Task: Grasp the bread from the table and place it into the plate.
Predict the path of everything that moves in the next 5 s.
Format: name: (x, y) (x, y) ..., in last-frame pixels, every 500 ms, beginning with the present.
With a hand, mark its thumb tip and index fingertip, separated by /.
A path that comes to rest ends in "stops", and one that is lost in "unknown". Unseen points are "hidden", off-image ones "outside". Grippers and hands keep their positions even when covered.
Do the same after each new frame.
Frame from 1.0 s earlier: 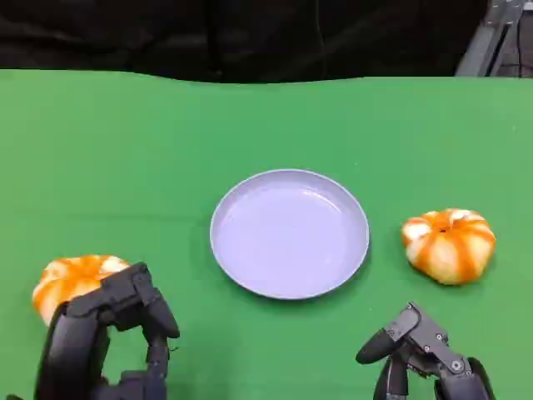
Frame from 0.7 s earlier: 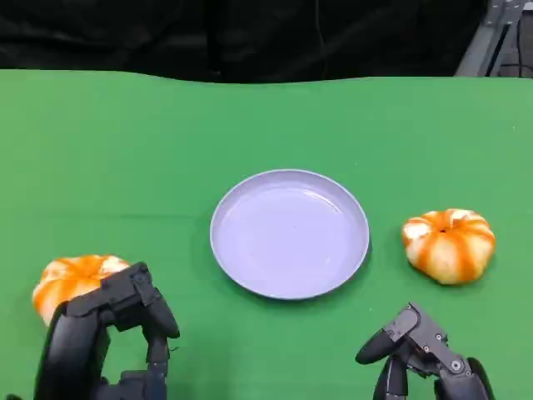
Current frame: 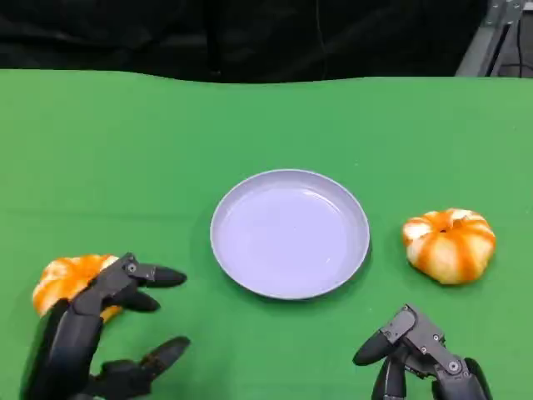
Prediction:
orange striped bread: (83, 292) (83, 292) (83, 292) (91, 280) (124, 248) (213, 205) (259, 193) (288, 222) (301, 246) stops
left robot hand: (188, 340)/(186, 277) (126, 338)/(133, 236) (104, 340)/(115, 255) (110, 305)/(124, 257) (136, 277)/(162, 239) (219, 235)/(249, 199) (262, 222)/(293, 188) (286, 248)/(321, 187) (290, 261)/(315, 173) (260, 259)/(270, 184) (217, 259)/(231, 218)
right robot hand: (394, 354)/(354, 361) (392, 354)/(352, 361) (393, 354)/(353, 361) (392, 355)/(352, 362) (391, 354)/(351, 361) (388, 360)/(348, 365) (386, 363)/(347, 369) (383, 365)/(344, 371) stops

